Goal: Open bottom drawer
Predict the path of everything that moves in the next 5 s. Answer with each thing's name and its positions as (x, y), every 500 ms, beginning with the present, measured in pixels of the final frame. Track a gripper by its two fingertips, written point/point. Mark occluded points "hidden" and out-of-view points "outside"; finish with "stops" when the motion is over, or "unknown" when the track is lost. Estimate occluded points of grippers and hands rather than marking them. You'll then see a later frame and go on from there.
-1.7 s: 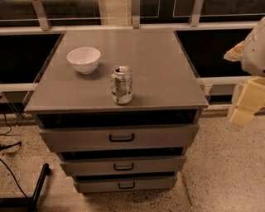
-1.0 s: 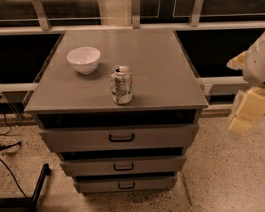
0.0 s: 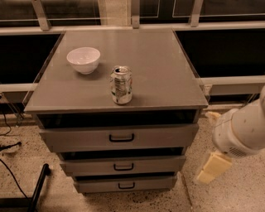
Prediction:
robot gripper with yellow fingers: (206, 114)/(198, 182) (204, 114)/(196, 180) (202, 119)/(192, 186) (199, 135)/(187, 201) (190, 165)/(179, 210) (182, 183)/(174, 210) (181, 182)/(173, 210) (178, 183)/(171, 210) (173, 185)/(167, 210) (170, 185)/(164, 210) (168, 184)/(163, 210)

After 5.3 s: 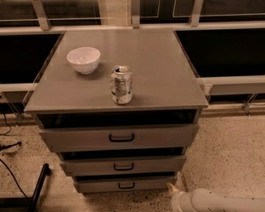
robot gripper with yellow fingers: (167, 183)/(162, 210) (163, 185)/(158, 210) (159, 186)/(155, 210) (156, 186)/(153, 210) (156, 183)/(152, 210) (154, 179)/(152, 210) (153, 174)/(151, 210) (154, 173)/(151, 210) (154, 173)/(150, 208) (154, 172)/(150, 207) (154, 172)/(150, 205)

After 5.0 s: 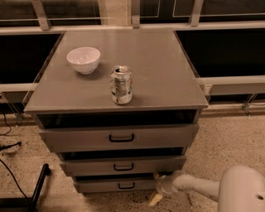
robot gripper with yellow fingers: (154, 172)/(150, 205) (153, 172)/(150, 206) (152, 173)/(150, 208) (153, 175)/(151, 210) (154, 178)/(152, 210) (154, 180)/(153, 210) (156, 183)/(156, 210) (159, 189)/(159, 210) (158, 186)/(158, 210) (155, 181)/(154, 210) (153, 178)/(152, 210)

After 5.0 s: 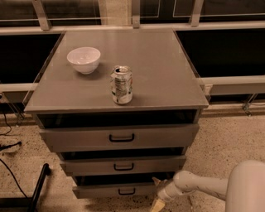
grey drawer with black handle: (125, 187) (125, 187) (125, 187) (125, 187) (125, 188) (126, 189) (126, 190) (126, 191) (126, 193) (126, 197) (126, 198)
robot gripper with yellow fingers: (153, 178)/(152, 210) (152, 175)/(151, 210) (152, 175)/(150, 210) (152, 176)/(151, 210) (153, 177)/(151, 210) (153, 178)/(152, 210) (154, 180)/(153, 210) (155, 182)/(154, 210) (157, 188)/(157, 210) (159, 196)/(159, 210) (160, 199)/(160, 210)

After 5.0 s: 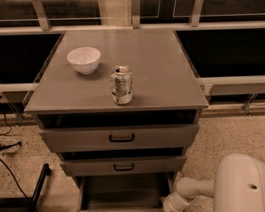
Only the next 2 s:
robot gripper with yellow fingers: (160, 199)/(160, 210) (160, 198)/(160, 210) (161, 200)/(162, 210) (163, 204)/(164, 210) (165, 207)/(166, 210)

